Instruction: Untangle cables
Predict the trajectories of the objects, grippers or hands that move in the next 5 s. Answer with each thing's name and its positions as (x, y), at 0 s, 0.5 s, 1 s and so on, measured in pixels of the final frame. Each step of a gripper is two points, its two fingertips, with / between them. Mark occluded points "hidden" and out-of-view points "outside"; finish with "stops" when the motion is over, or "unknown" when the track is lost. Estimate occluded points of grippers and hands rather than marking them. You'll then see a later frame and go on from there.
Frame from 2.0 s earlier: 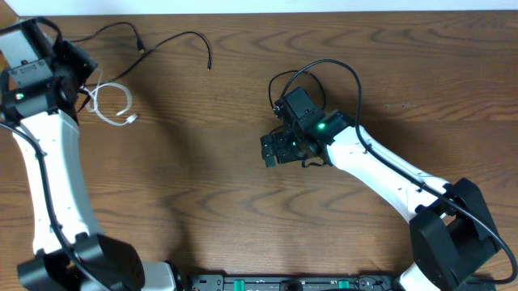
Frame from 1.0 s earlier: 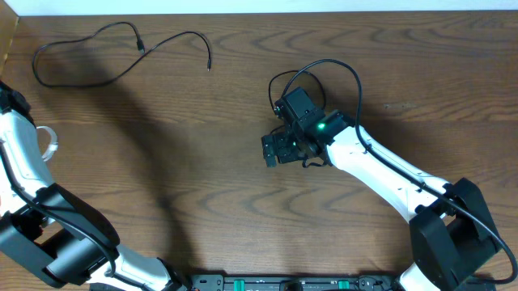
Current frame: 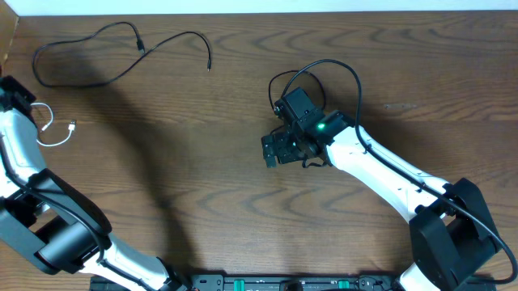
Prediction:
white USB cable: (42, 125) (40, 129) (39, 132) (42, 134) (57, 133) stops
looped black USB cable: (299, 120) (299, 120) (299, 120) (299, 120) (299, 120) (299, 120) (299, 120) (299, 120) (299, 120) (311, 106) (323, 93)
robot's left gripper: outside/(0, 101) (0, 130)/(9, 124) outside/(28, 127) (13, 130)/(41, 110) (36, 138)/(59, 117) (92, 76)/(104, 58) (215, 88)/(236, 74) (279, 121)/(312, 123) (310, 149)/(330, 154) (315, 139)/(317, 139) (337, 66)/(339, 67)
robot's right gripper: (264, 154)/(300, 148) (265, 155)/(300, 148) (266, 156)/(301, 150) (272, 148)/(307, 144) (272, 152)/(308, 148) (326, 103)/(362, 112) (344, 104)/(381, 116) (378, 107)/(413, 127) (384, 108)/(419, 127) (387, 111)/(422, 130) (372, 114)/(408, 130)

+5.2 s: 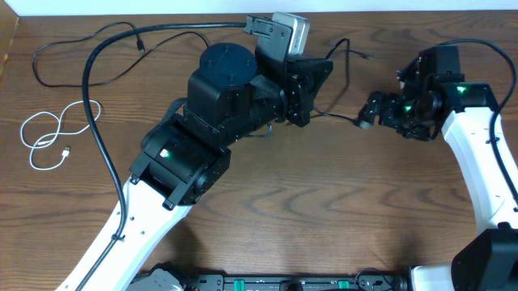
looped black USB cable: (328, 87) (298, 105) (299, 105) (299, 105) (298, 107) (296, 109) (291, 119) (291, 121) (278, 129) stops
robot's left gripper: (328, 64)/(329, 65) (314, 70)/(316, 71) (314, 70)/(316, 71) (313, 69)/(315, 69) (314, 67)/(316, 67) (300, 84)/(304, 84) (255, 96)/(285, 96) (261, 90)/(289, 86) (258, 86)/(289, 71) (271, 93)/(300, 73) (265, 87)/(284, 70)
robot's right gripper: (359, 115)/(395, 127) (326, 108)/(347, 102) (306, 114)/(316, 105) (314, 109)/(321, 105) (314, 106)/(319, 103) (315, 105)/(315, 105) (318, 95)/(318, 95) (304, 102)/(304, 102) (294, 112)/(294, 112) (290, 114)/(290, 114) (290, 110)/(290, 110)

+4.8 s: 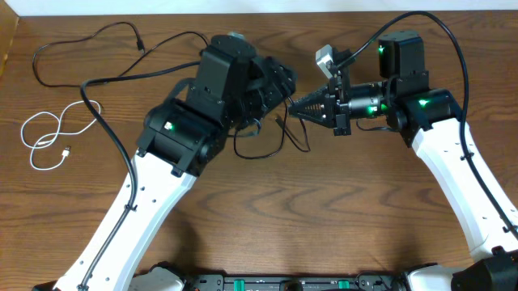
looped black USB cable: (275, 130) (275, 130) (272, 131) (270, 133) (270, 132) (270, 132) (269, 130) (267, 130) (266, 126) (241, 125) (168, 156)
robot's left gripper: (270, 92)/(294, 73) (269, 89)/(287, 72) (273, 88)/(286, 76) (274, 88)/(284, 78) (275, 88)/(283, 79) (271, 85)/(279, 78) (267, 84)/(274, 76) (267, 84)/(275, 77) (267, 81)/(269, 80) (244, 88)/(245, 87) (97, 140)/(98, 138)
robot's right gripper: (290, 110)/(290, 110) (289, 110)/(289, 110) (283, 114)/(283, 114) (282, 114)/(282, 114) (283, 110)/(283, 110) (282, 110)/(282, 110) (282, 110)/(282, 110) (282, 111)/(282, 111) (284, 114)/(284, 113) (295, 123)/(324, 112) (301, 124)/(332, 115)

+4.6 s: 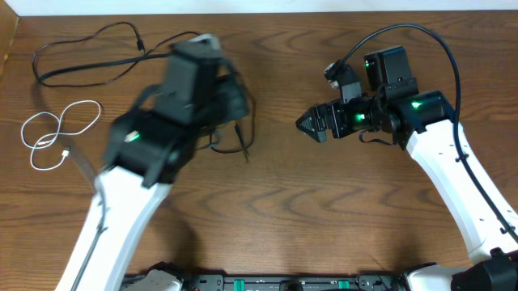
looped black USB cable: (235, 124) (152, 164) (81, 196) (46, 196) hidden hidden (57, 195) (74, 204) stops
robot's left gripper: (225, 90)/(226, 90) (82, 152)/(83, 150) (38, 163)/(38, 161) outside outside outside (59, 167)/(60, 166) (84, 185)/(85, 184) (80, 195)/(93, 172) (53, 183)/(68, 156) (26, 226)/(39, 194)
robot's right gripper: (298, 124)/(329, 113) (301, 124)/(332, 116) (297, 136)/(329, 129) (288, 136)/(320, 125) (288, 134)/(321, 124) (288, 133)/(321, 123) (289, 137)/(322, 127) (289, 137)/(322, 127) (289, 137)/(322, 127) (289, 137)/(322, 126) (286, 133)/(319, 122)

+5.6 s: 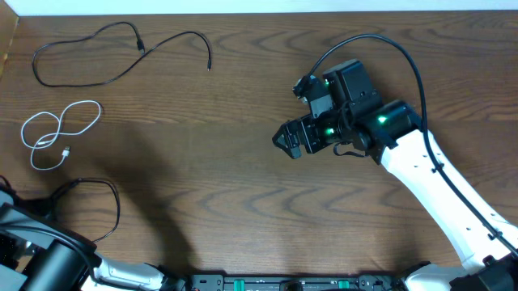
looped black USB cable: (78, 207) (77, 208) (76, 208) (75, 201) (74, 195) stops
robot's left gripper: (47, 250)/(54, 219) (58, 251)/(59, 221) (59, 238)/(60, 226) (69, 216)/(69, 204) (78, 224)/(79, 202) (110, 159)/(131, 128) (201, 144)/(240, 141) (174, 171)/(220, 174) (167, 187)/(213, 191) stops
robot's right gripper: (274, 140)/(306, 126) (273, 139)/(305, 125) (272, 137)/(304, 123) (272, 137)/(304, 122) (272, 137)/(304, 123) (276, 141)/(308, 126) (297, 150)/(332, 142) (341, 184)/(384, 166) (383, 232)/(430, 215) stops

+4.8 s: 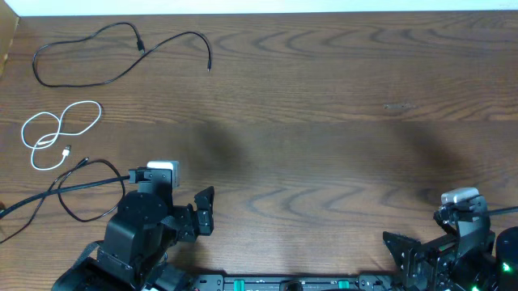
robot's right gripper: (384, 233)/(430, 216) (390, 228)/(440, 213) (399, 205)/(453, 196) (384, 182)/(433, 172) (378, 167)/(425, 158) (378, 165)/(422, 160) (382, 164)/(427, 160) stops

